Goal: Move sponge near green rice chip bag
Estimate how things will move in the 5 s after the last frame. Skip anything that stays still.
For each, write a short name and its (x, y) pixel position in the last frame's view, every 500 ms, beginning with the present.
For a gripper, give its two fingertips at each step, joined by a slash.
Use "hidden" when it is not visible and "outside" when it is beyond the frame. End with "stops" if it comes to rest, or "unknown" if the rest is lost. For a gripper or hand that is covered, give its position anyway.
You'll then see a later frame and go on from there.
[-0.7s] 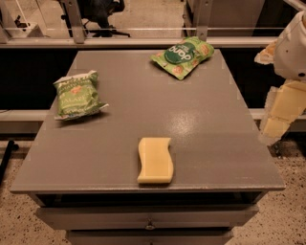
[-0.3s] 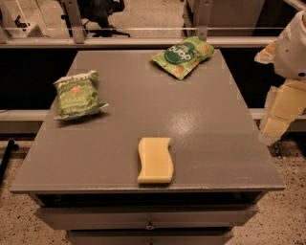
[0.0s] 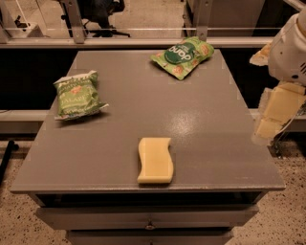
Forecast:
yellow sponge: (155, 161) (155, 161) (155, 161) (155, 161) (155, 161) (155, 160) (162, 151) (177, 134) (198, 105) (197, 104) (192, 90)
robot gripper: (259, 143)/(252, 61) (220, 154)/(218, 80) (196, 167)/(197, 96) (179, 179)/(181, 110) (162, 191)/(165, 125) (154, 184)/(158, 134) (160, 167)/(161, 137) (175, 146)/(175, 124) (197, 117)/(197, 94) (195, 115)/(195, 93) (190, 98)/(190, 81)

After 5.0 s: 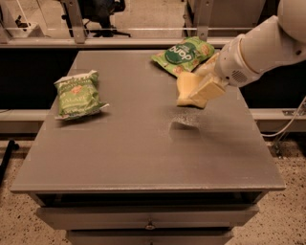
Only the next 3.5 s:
yellow sponge: (192, 90) (188, 82) (192, 77) (197, 74) (196, 73) (198, 76) (200, 79) (200, 79)
robot gripper: (190, 98)/(190, 81) (187, 88)/(187, 74) (190, 83)/(191, 69) (194, 80)/(195, 67) (194, 80)/(197, 63) (196, 86)/(204, 54) (200, 88)/(216, 44) (204, 86)/(221, 39)

